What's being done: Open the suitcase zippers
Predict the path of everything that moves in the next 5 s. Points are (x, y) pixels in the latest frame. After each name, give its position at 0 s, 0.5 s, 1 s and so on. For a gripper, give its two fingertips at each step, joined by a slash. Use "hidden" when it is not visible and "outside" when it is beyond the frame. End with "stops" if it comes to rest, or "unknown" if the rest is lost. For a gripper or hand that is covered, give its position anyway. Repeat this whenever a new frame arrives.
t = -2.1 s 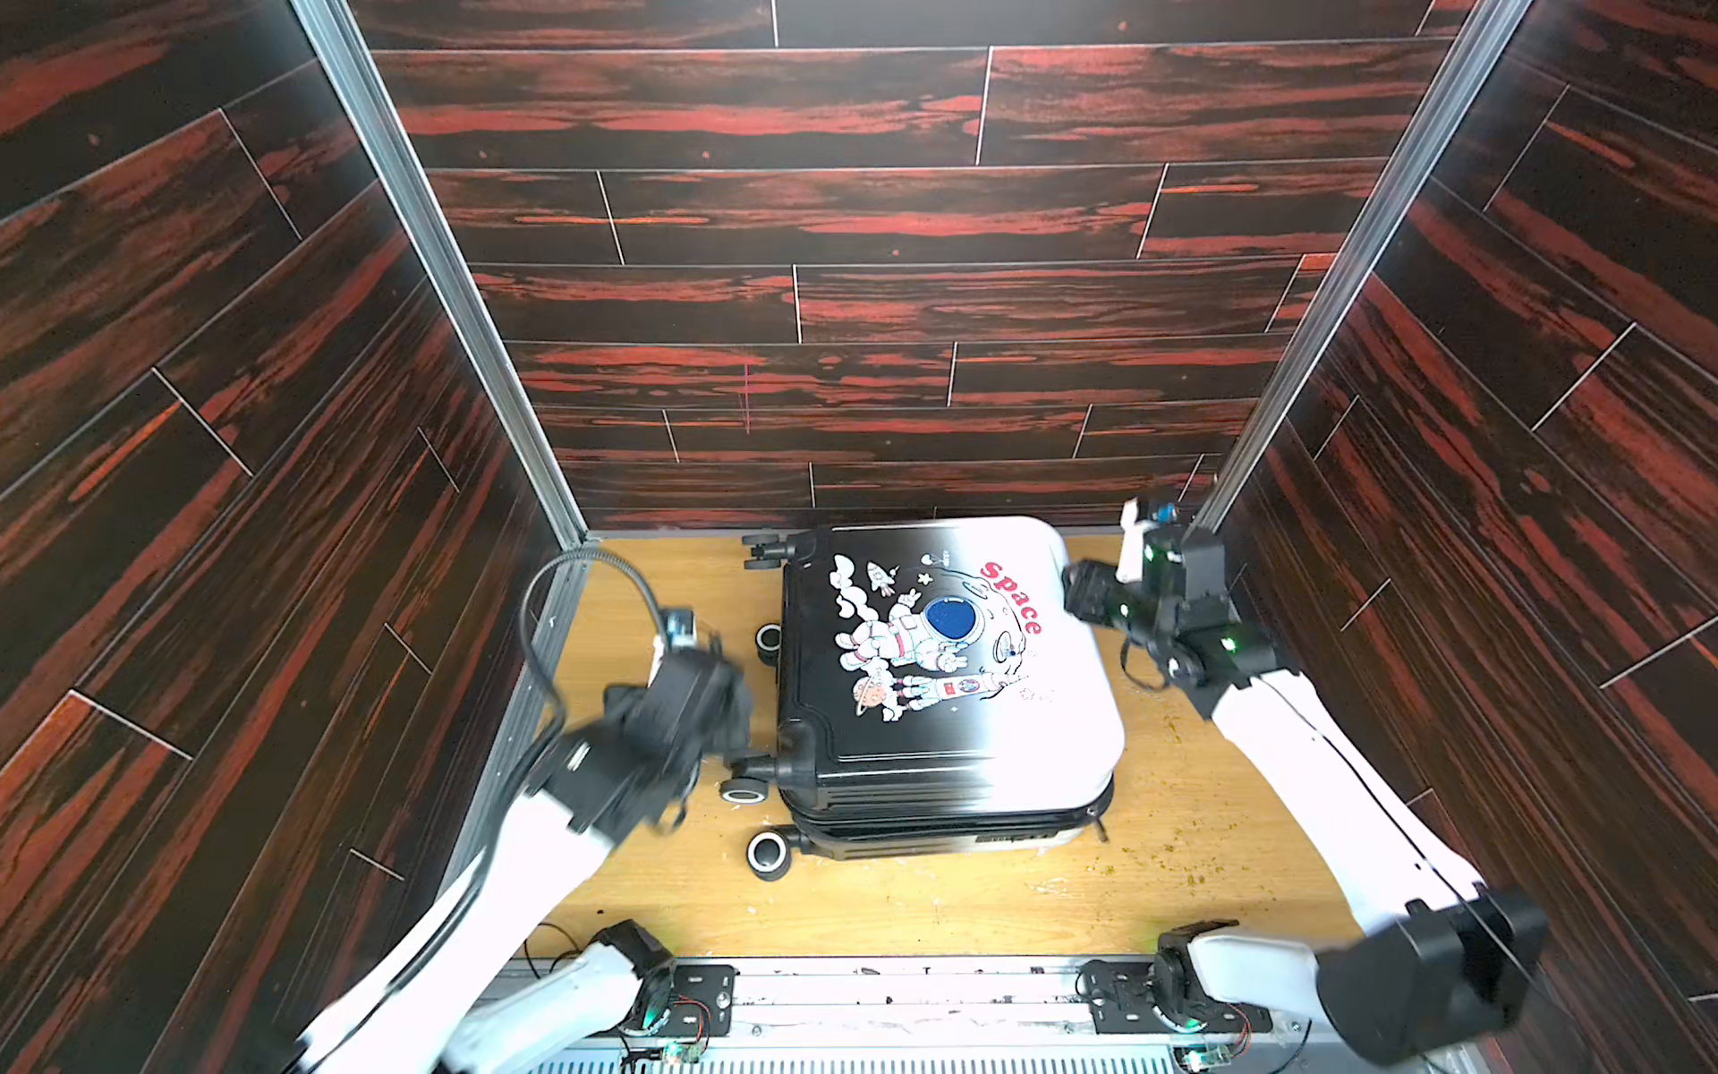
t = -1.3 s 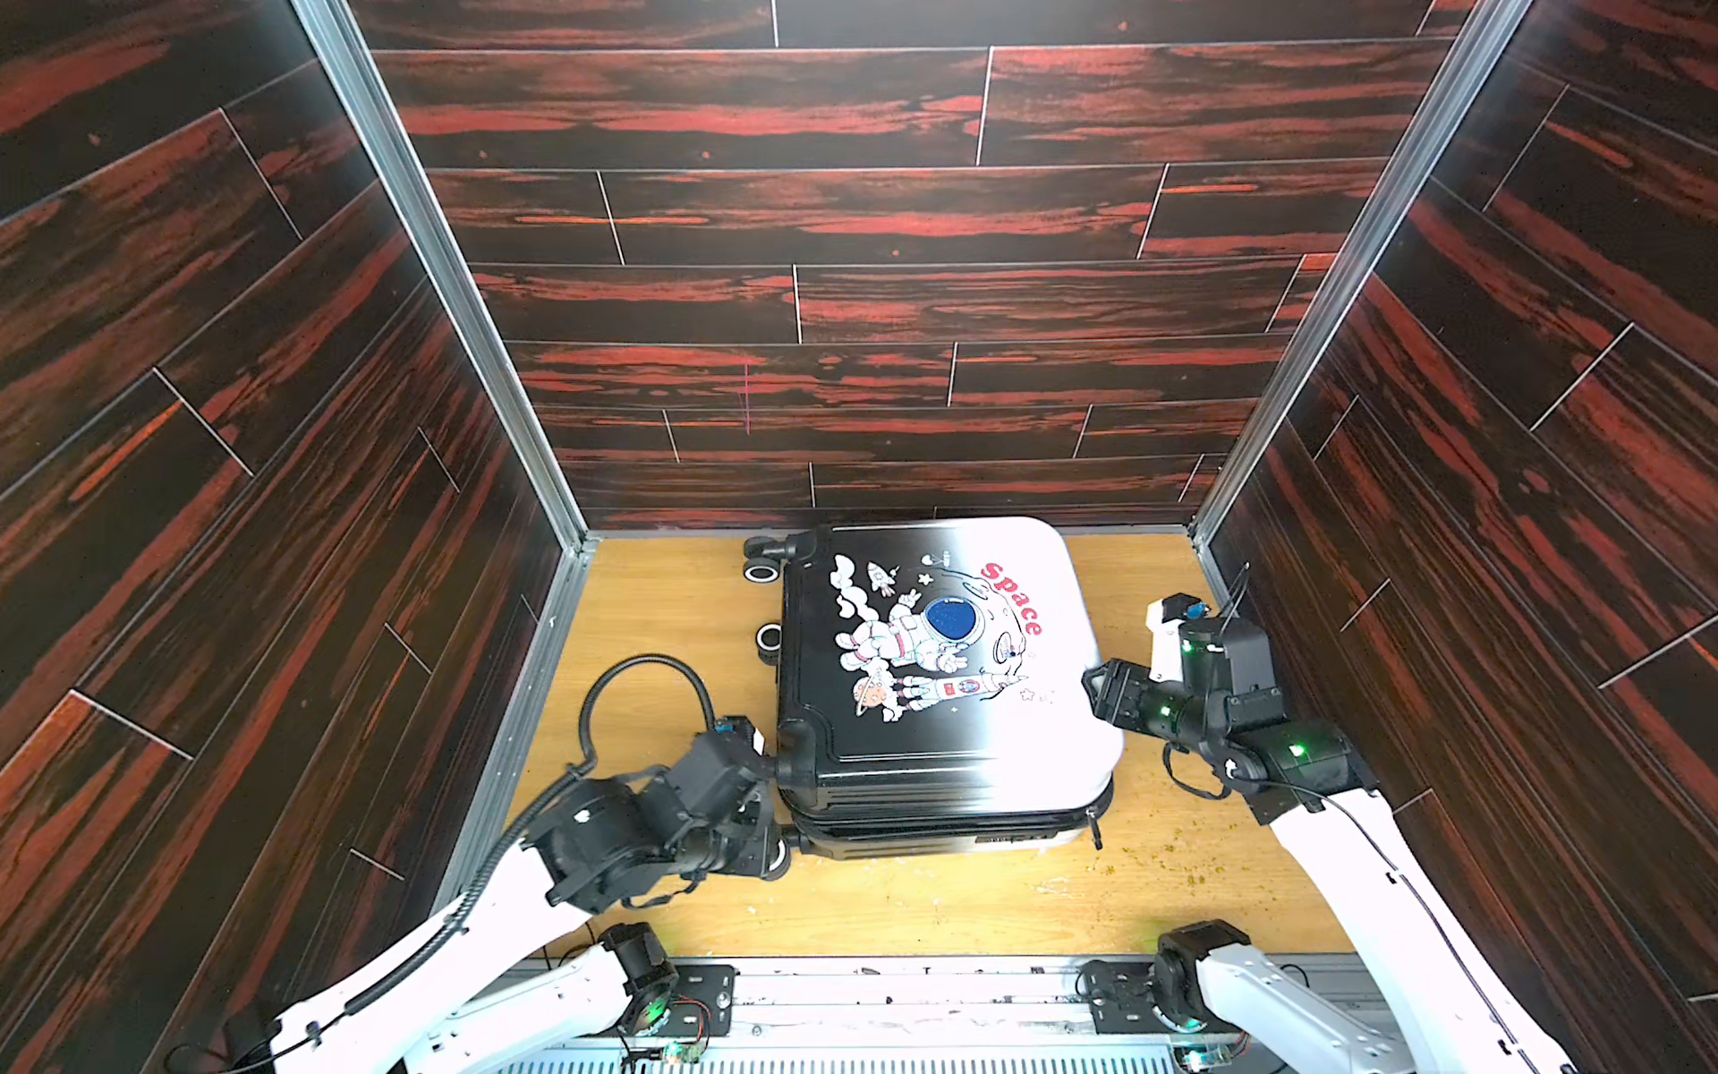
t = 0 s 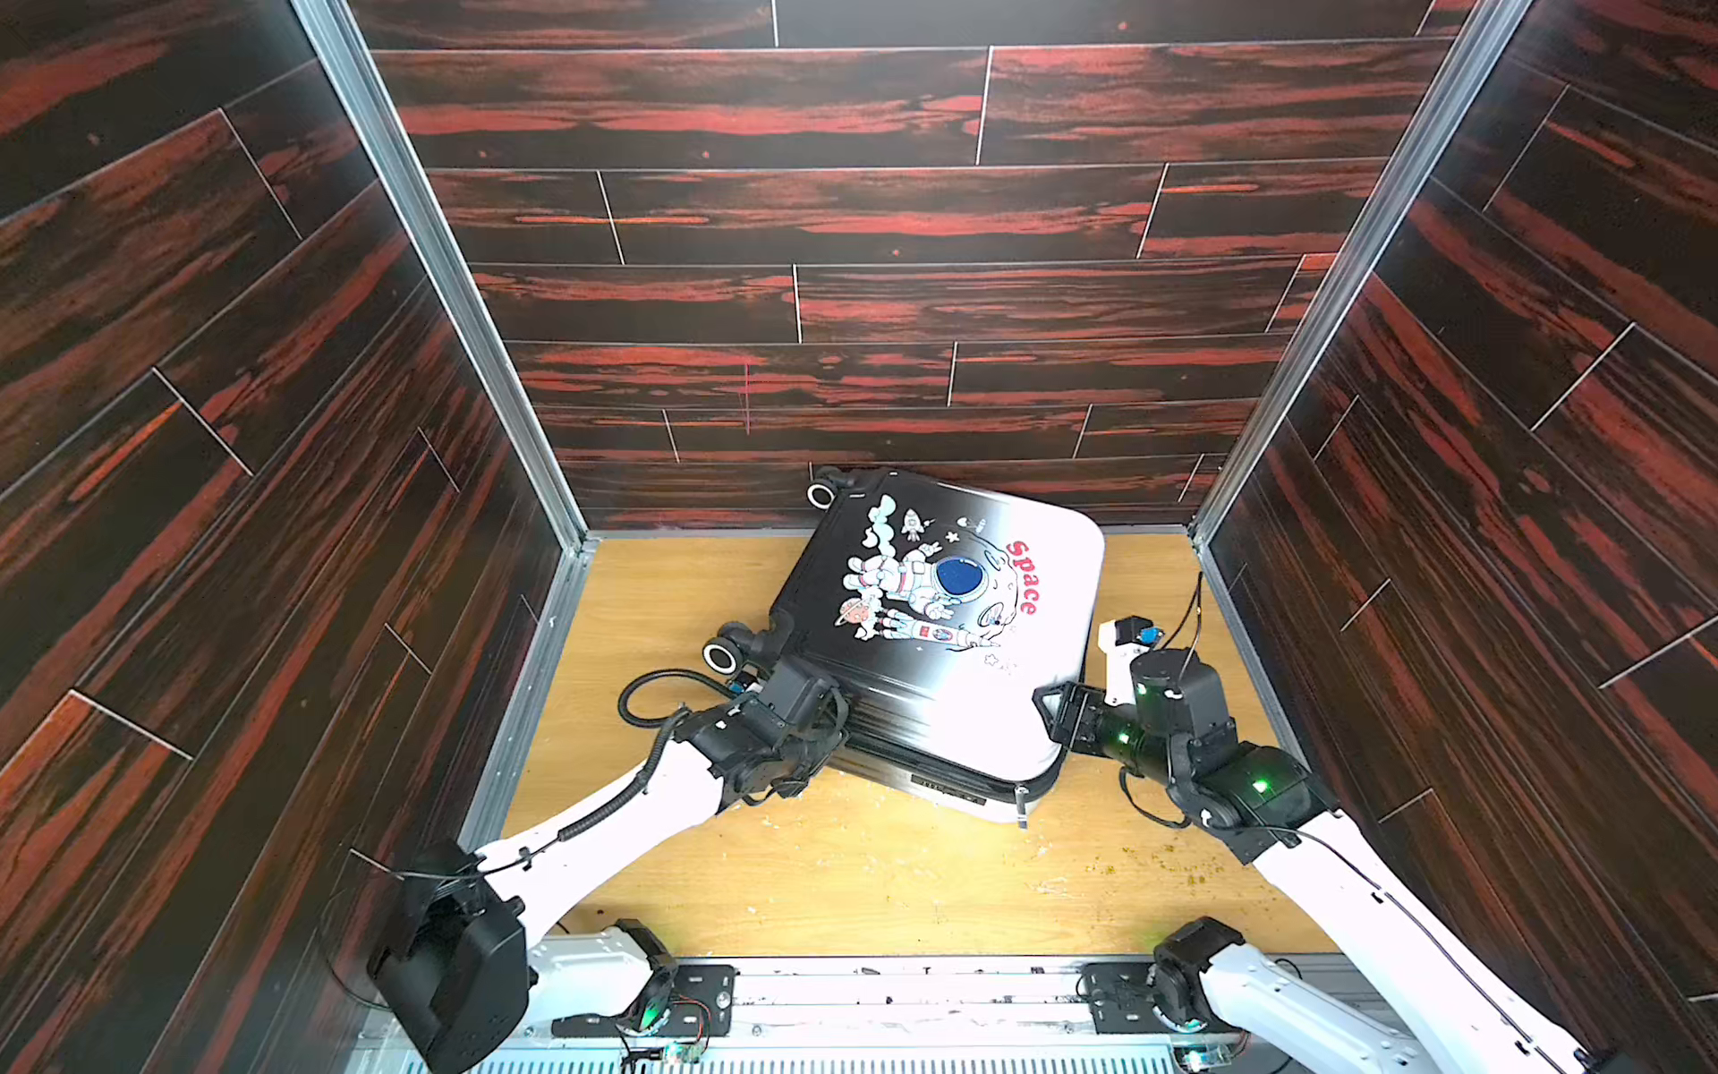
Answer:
black and white astronaut suitcase: (929, 642) (929, 639) (934, 636) (933, 642) (931, 642) (930, 641) (931, 640) (918, 636) (894, 634) (886, 645) (889, 659)
robot's left gripper: (811, 761)/(839, 729) (823, 741)/(832, 726) (820, 736)/(821, 733) (812, 737)/(813, 734) (812, 737)/(813, 734) (811, 735)/(812, 732) (805, 734)/(806, 731) (798, 732)/(799, 729) (771, 737)/(772, 734) (753, 740)/(755, 736) (731, 734)/(733, 732)
robot's right gripper: (1033, 697)/(1070, 705) (1027, 696)/(1063, 703) (1011, 762)/(1048, 753) (982, 822)/(1021, 813) (977, 817)/(1008, 821) (972, 813)/(975, 814) (1007, 821)/(1010, 821) (1023, 775)/(1025, 775) (1022, 749)/(1024, 749) (1055, 658)/(1056, 659) (1089, 606)/(1090, 606)

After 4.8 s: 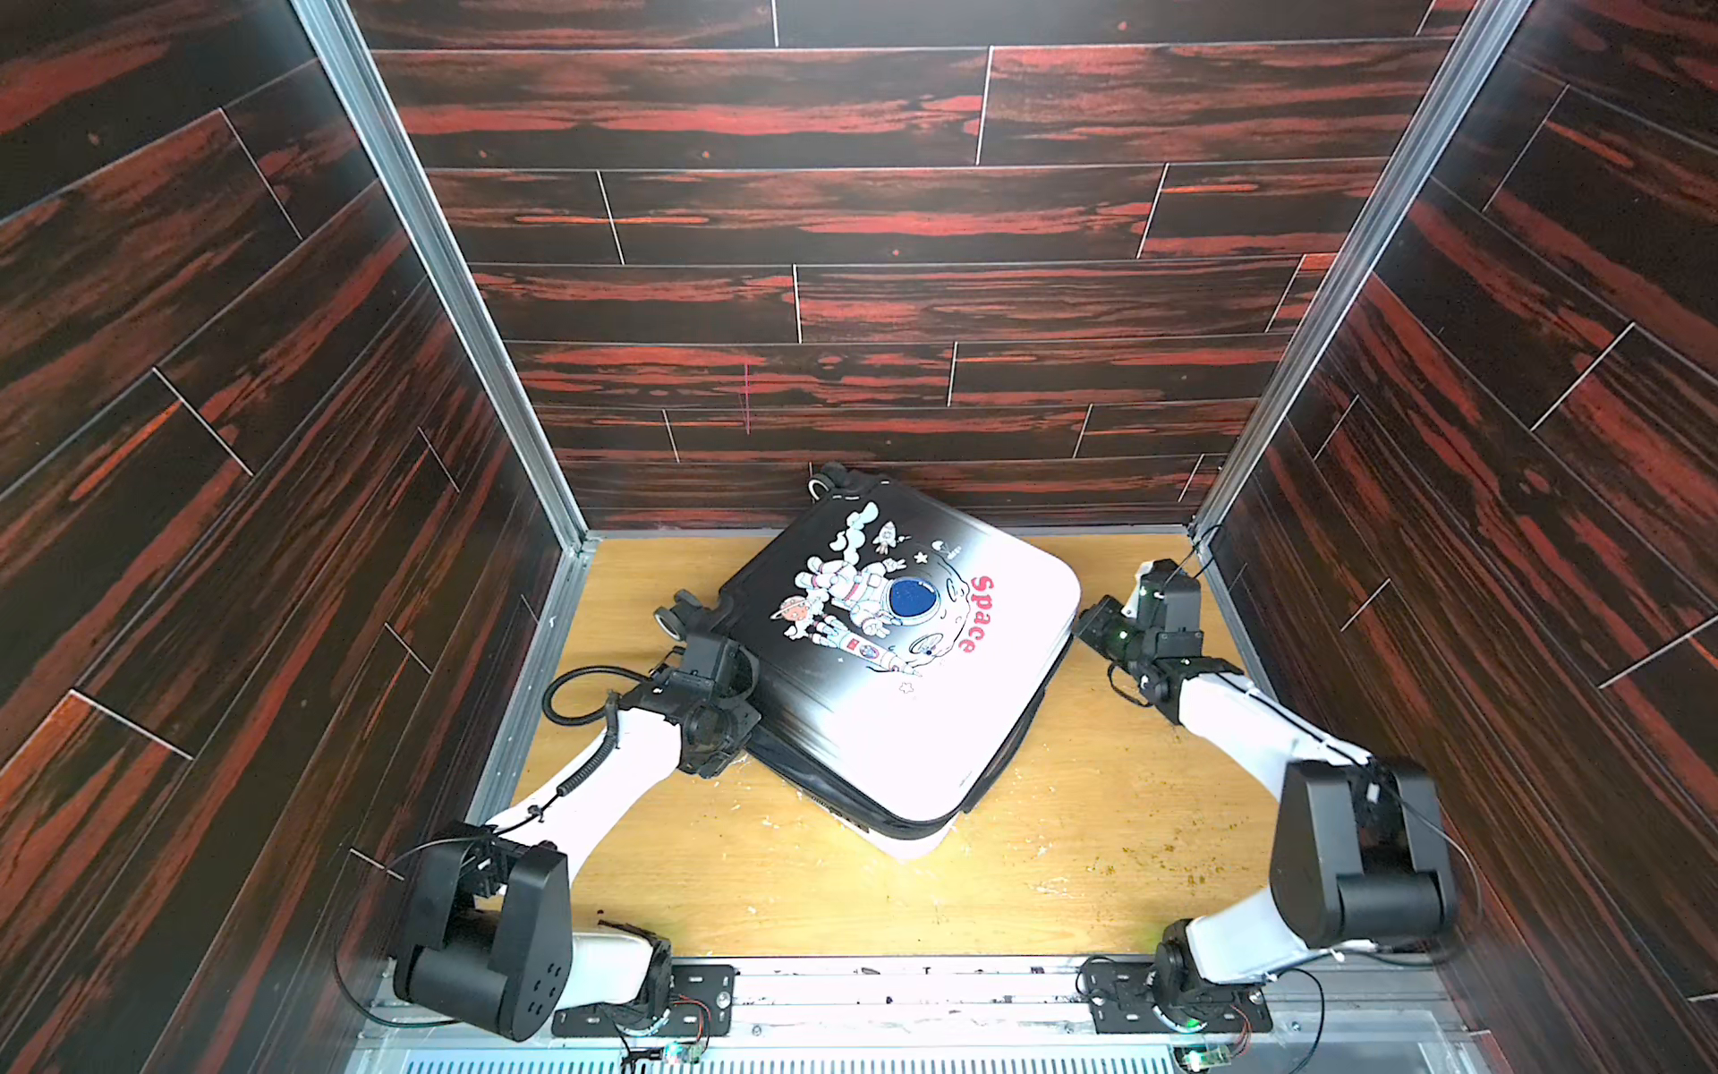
black and white astronaut suitcase: (886, 658) (894, 661) (859, 644) (792, 615) (773, 620) (775, 620) (785, 629) (793, 631) (802, 630) stops
robot's left gripper: (735, 738)/(737, 736) (719, 697)/(721, 695) (625, 624)/(668, 591) (668, 791)/(705, 737) (728, 809)/(746, 754) (749, 773)/(751, 763) (743, 782)/(745, 776) (754, 791)/(756, 784) (759, 790)/(763, 783) (697, 738)/(756, 705) (639, 625)/(696, 585)
robot's right gripper: (1090, 612)/(1091, 612) (1094, 642)/(1095, 643) (1026, 708)/(1027, 709) (930, 704)/(931, 704) (904, 721)/(905, 721) (906, 723)/(906, 724) (943, 727)/(944, 727) (962, 682)/(963, 682) (954, 656)/(955, 657) (1059, 616)/(1093, 644) (1004, 538)/(1052, 559)

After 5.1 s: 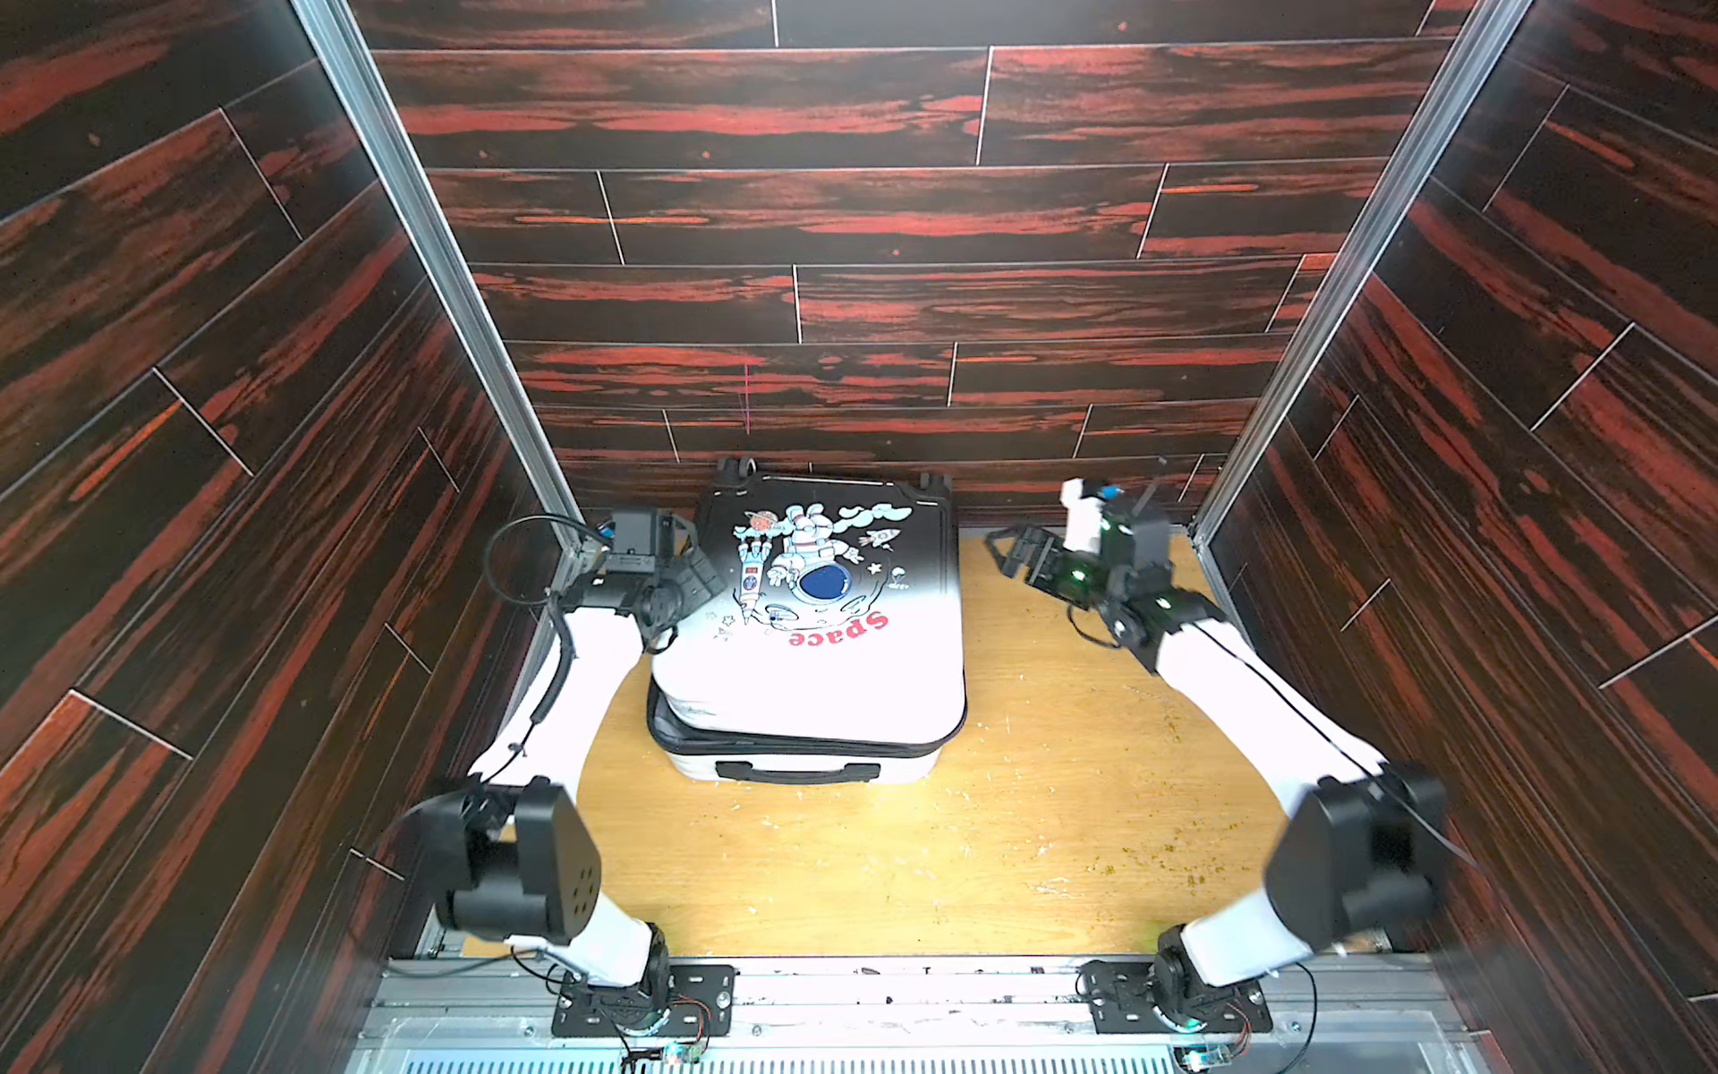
black and white astronaut suitcase: (811, 628) (864, 636) (927, 644) (931, 644) (933, 644) (935, 644) (901, 656) (888, 639) (900, 612) (898, 572) (879, 551)
robot's left gripper: (655, 619)/(710, 579) (740, 660)/(786, 621) (872, 690)/(935, 682) (693, 614)/(738, 560) (739, 632)/(763, 579) (747, 614)/(758, 579) (691, 647)/(702, 607) (692, 483)/(701, 438) (713, 424)/(722, 379) (639, 430)/(667, 358) (584, 504)/(651, 454)
robot's right gripper: (989, 538)/(1034, 558) (951, 527)/(979, 545) (931, 509)/(980, 510) (1052, 521)/(1117, 535) (1070, 645)/(1125, 662) (1096, 665)/(1153, 693) (1063, 631)/(1107, 662) (1100, 555)/(1154, 577) (1047, 646)/(1078, 639) (1026, 428)/(1051, 429) (1008, 457)/(1051, 459)

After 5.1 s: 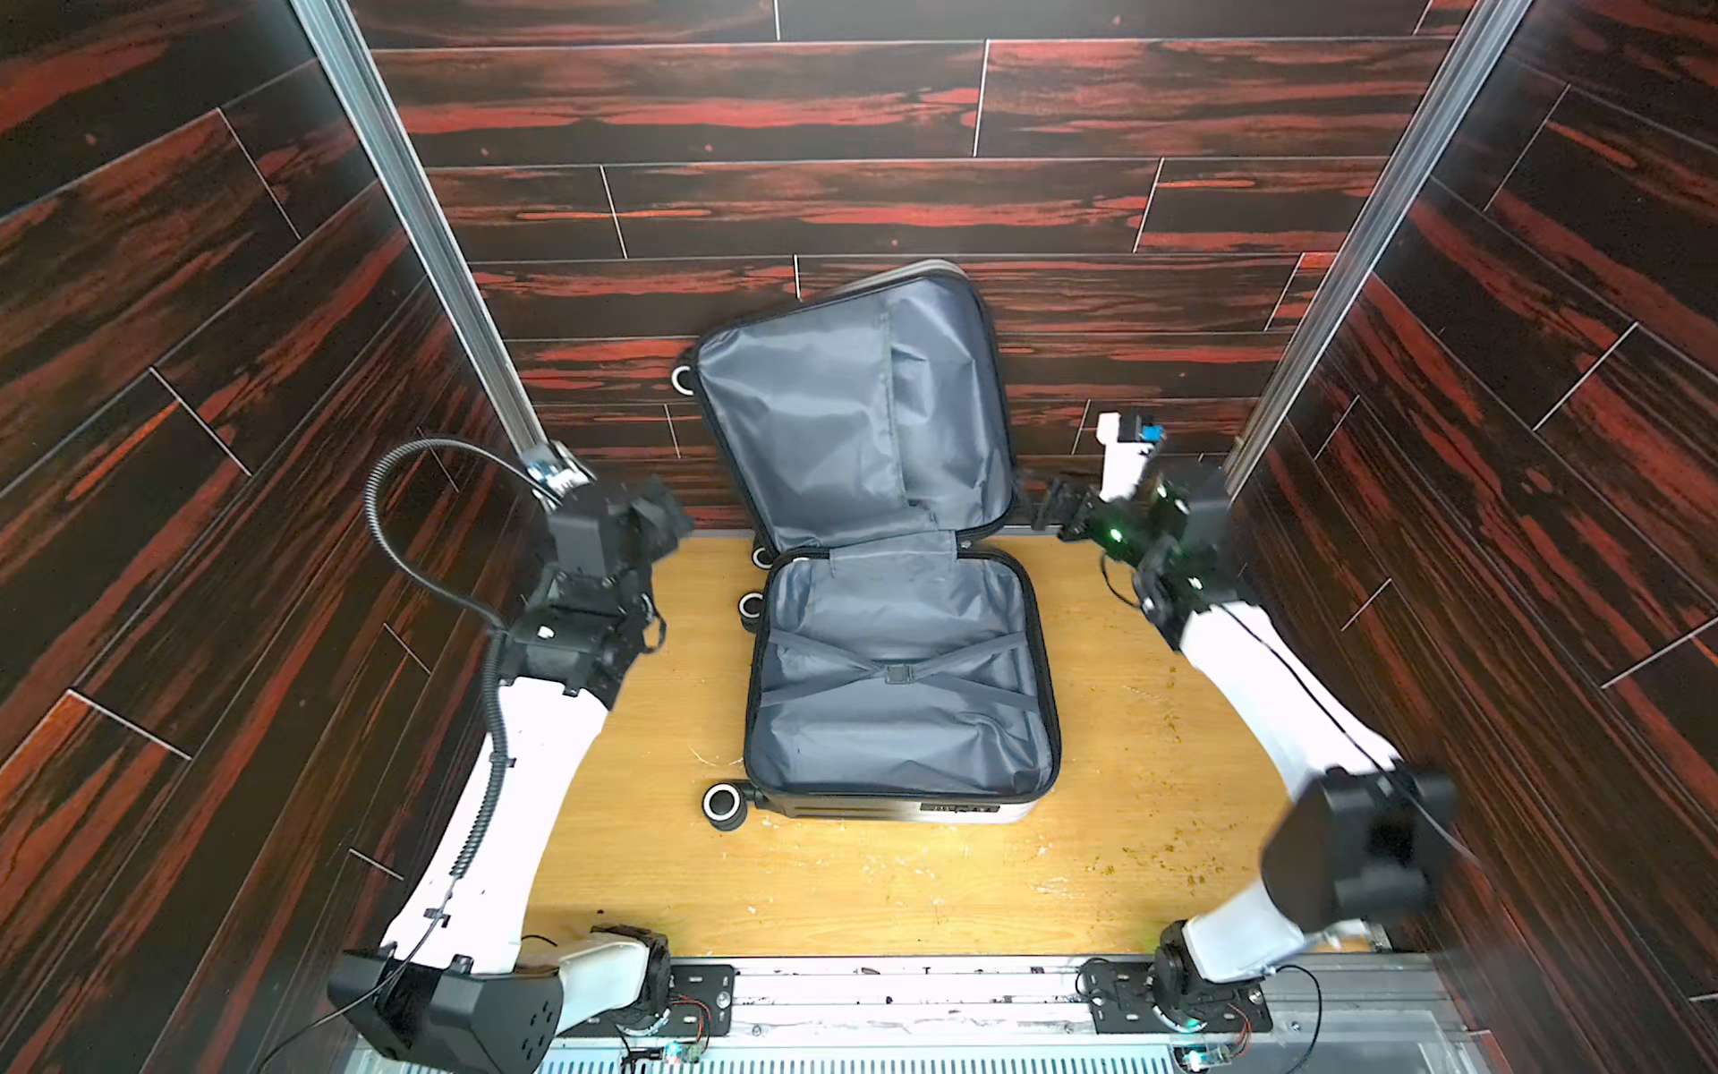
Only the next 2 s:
robot's left gripper: (582, 528)/(653, 485) (581, 697)/(649, 673) (621, 711)/(682, 693) (631, 682)/(692, 669) (631, 686)/(693, 673)
robot's right gripper: (1017, 473)/(1063, 472) (1085, 603)/(1156, 598) (1114, 690)/(1178, 697) (1110, 656)/(1173, 660) (1109, 657)/(1172, 662)

